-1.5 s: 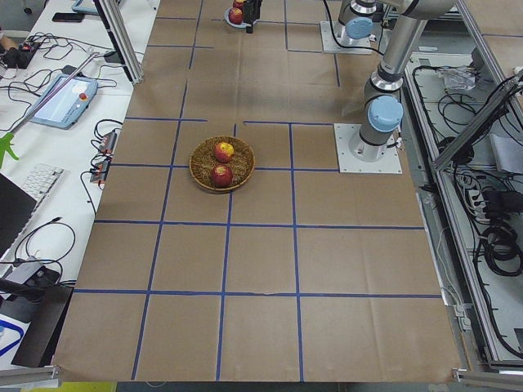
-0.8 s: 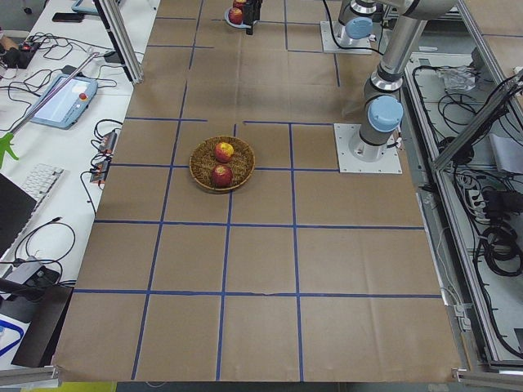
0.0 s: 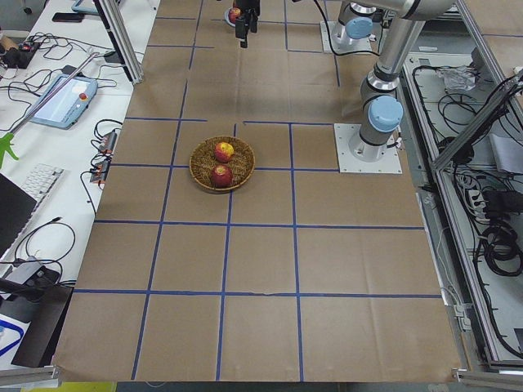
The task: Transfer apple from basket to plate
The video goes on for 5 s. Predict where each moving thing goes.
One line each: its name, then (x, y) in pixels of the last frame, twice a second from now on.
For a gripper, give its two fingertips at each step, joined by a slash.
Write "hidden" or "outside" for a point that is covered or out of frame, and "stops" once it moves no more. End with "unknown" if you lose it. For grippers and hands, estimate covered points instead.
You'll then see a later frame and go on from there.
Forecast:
red-yellow apple: (224, 152) (224, 152) (224, 152) (224, 152) (224, 152) (224, 152) (223, 141) (219, 115) (220, 98) (226, 89) (233, 80)
robot's left gripper: (244, 49)/(253, 35) (234, 85)/(244, 70) (226, 124)/(237, 109) (220, 145)/(231, 130) (219, 156)/(230, 141) (219, 161)/(229, 146) (221, 159)/(227, 150) (213, 134)/(218, 126) (218, 92)/(222, 85) (228, 79)/(231, 72) (235, 82)/(237, 75)

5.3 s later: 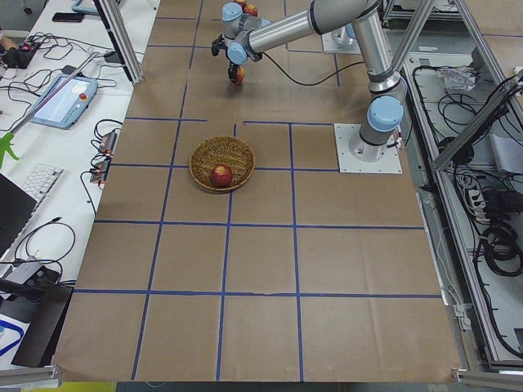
red-yellow apple: (236, 75) (236, 75) (236, 76) (235, 76) (235, 76) (235, 76) (235, 76) (235, 76) (235, 76) (235, 71) (234, 60)
robot's left gripper: (235, 83)/(237, 76) (235, 83)/(238, 74) (233, 76)/(238, 64) (237, 61)/(242, 48) (252, 51)/(256, 37) (259, 45)/(263, 30) (257, 54)/(259, 39) (258, 59)/(260, 43) stops
robot's right gripper: outside outside outside outside (249, 5)/outside (236, 38)/(239, 26) (232, 65)/(235, 53) (234, 79)/(236, 67) (234, 85)/(236, 73) (234, 81)/(235, 74) (231, 61)/(232, 55)

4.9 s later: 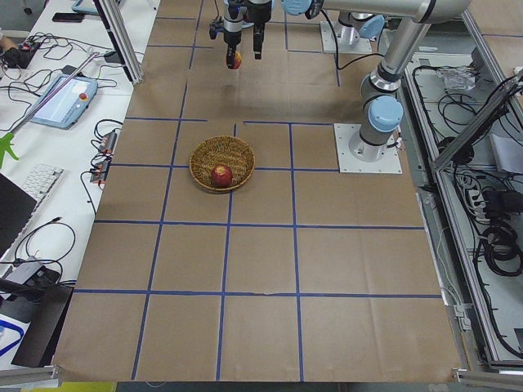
robot's right gripper: (232, 69)/(233, 62) (227, 35)/(229, 29) (232, 7)/(233, 1) outside (236, 4)/outside (240, 6)/(239, 1) (240, 6)/outside outside outside outside outside

